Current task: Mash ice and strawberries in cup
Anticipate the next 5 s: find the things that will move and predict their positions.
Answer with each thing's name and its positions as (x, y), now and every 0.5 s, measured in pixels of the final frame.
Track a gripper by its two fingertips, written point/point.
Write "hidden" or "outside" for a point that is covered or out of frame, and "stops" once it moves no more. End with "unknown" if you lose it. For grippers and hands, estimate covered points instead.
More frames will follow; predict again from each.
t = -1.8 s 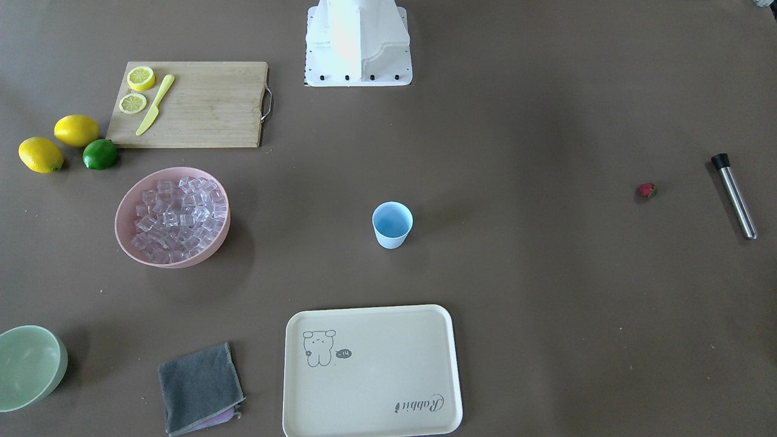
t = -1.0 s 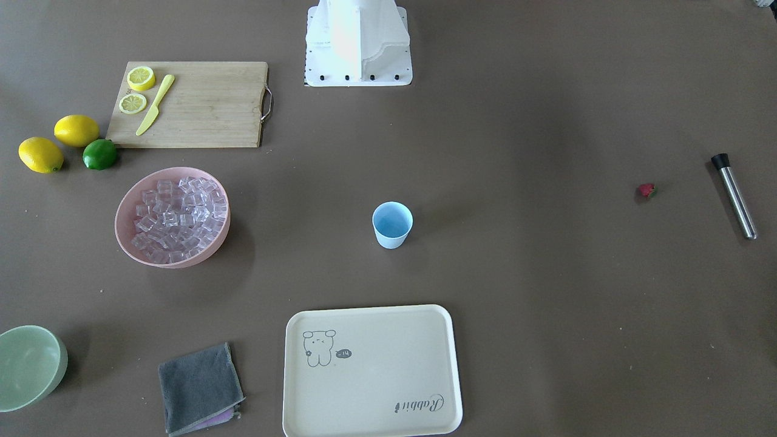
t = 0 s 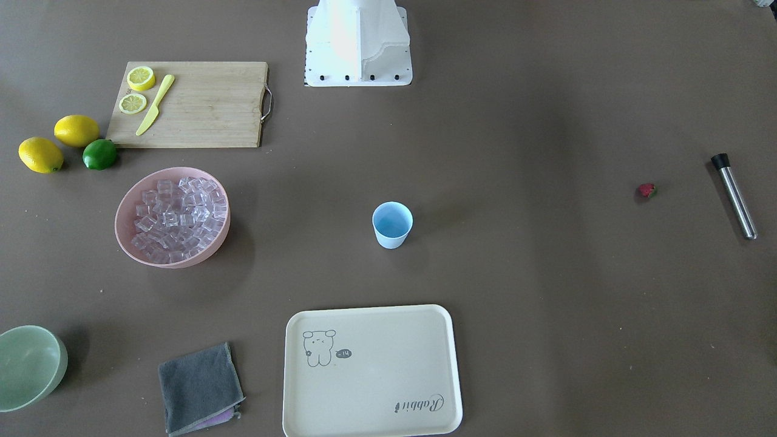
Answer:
clear ice cube: (170, 218) (170, 218) (170, 218) (170, 218) (170, 218) (170, 218) (170, 219) (170, 220) (170, 221) (169, 222) (217, 221)
robot's right gripper: outside (59, 196)/(0, 215) (138, 204)/(86, 223) (176, 205)/(130, 219) (179, 208)/(144, 219) (178, 212)/(151, 220) (178, 212)/(153, 219) (183, 215)/(158, 222) stops

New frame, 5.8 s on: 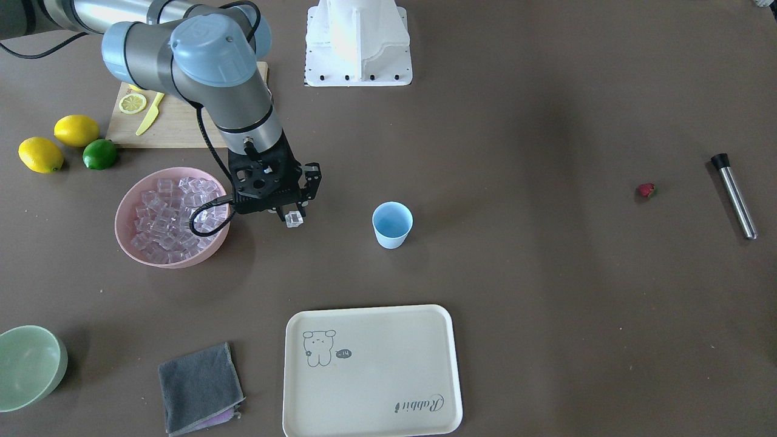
clear ice cube: (294, 220) (348, 219) (386, 221) (388, 227) stops
robot's right gripper: (300, 215)/(284, 218) (377, 225)/(361, 227) (396, 217)/(380, 219) (402, 210)/(384, 213) (394, 205)/(347, 213) (298, 208)/(250, 219) (196, 206)/(143, 218) (158, 191)/(103, 201) (169, 189)/(119, 198) (182, 204)/(134, 213) (171, 220)/(121, 226)

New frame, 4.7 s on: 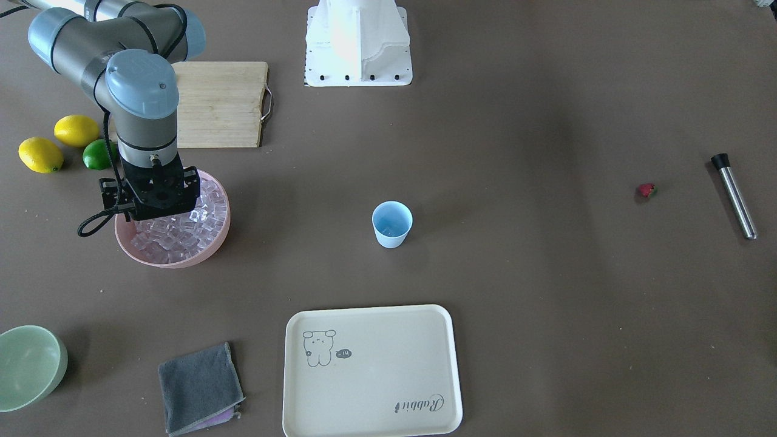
robot's right gripper: (178, 210)/(130, 218) (168, 224)/(118, 229) (163, 228)/(120, 232) (166, 226)/(130, 229) (160, 226)/(138, 228) (153, 228)/(137, 230) (146, 229)/(143, 229) (162, 226)/(131, 229) (165, 224)/(133, 227) (160, 226)/(138, 228) (152, 227)/(140, 229)

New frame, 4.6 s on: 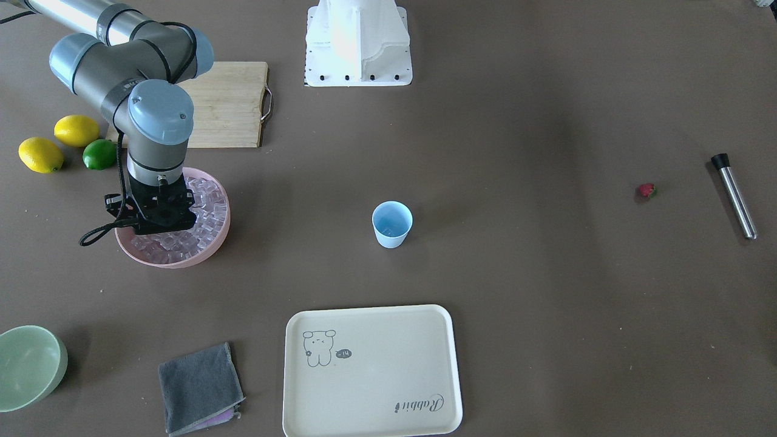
robot's right gripper: (158, 226)/(139, 228) (148, 228)/(139, 229) (143, 231)/(136, 231) (161, 217)/(133, 220) (168, 208)/(141, 209) (169, 206)/(144, 207) (169, 206)/(151, 208) (158, 209)/(157, 209) (165, 208)/(143, 211) (172, 204)/(144, 208) (176, 204)/(152, 208)

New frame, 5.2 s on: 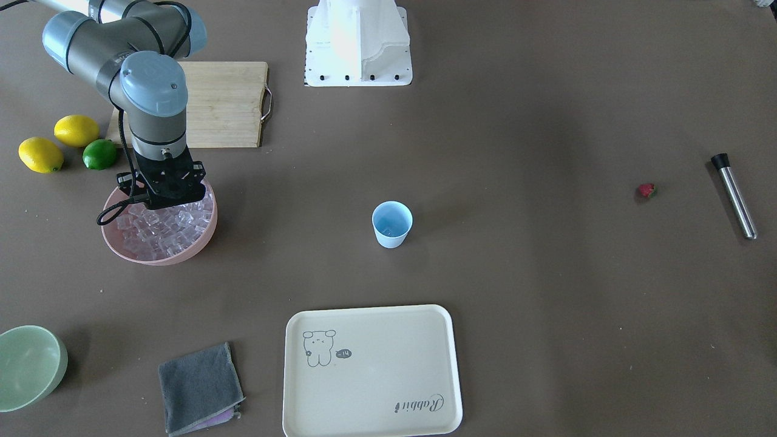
clear ice cube: hidden hidden hidden hidden hidden hidden hidden hidden hidden (296, 212) (358, 211)
robot's right gripper: (177, 202)/(154, 206) (173, 199)/(149, 204) (169, 200)/(145, 205) (164, 200)/(148, 204) (168, 200)/(150, 204) (171, 199)/(151, 203) (167, 200)/(153, 202) (162, 204)/(148, 206) (209, 212)/(194, 216) (313, 216)/(299, 218) (384, 211)/(371, 213)

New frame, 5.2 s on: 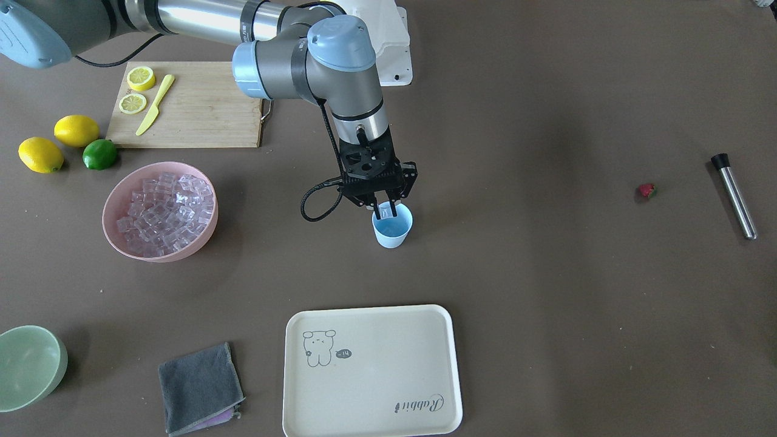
clear ice cube: (385, 210) (391, 221) (393, 226) stops
robot's right gripper: (394, 215)/(381, 218) (399, 217)/(385, 220) (405, 206)/(363, 215) (311, 194)/(262, 205) (212, 198)/(162, 205) (174, 205)/(122, 208) (169, 203)/(117, 205) (173, 200)/(123, 202) (163, 202)/(131, 204) (156, 205)/(127, 208) (155, 207)/(128, 209)

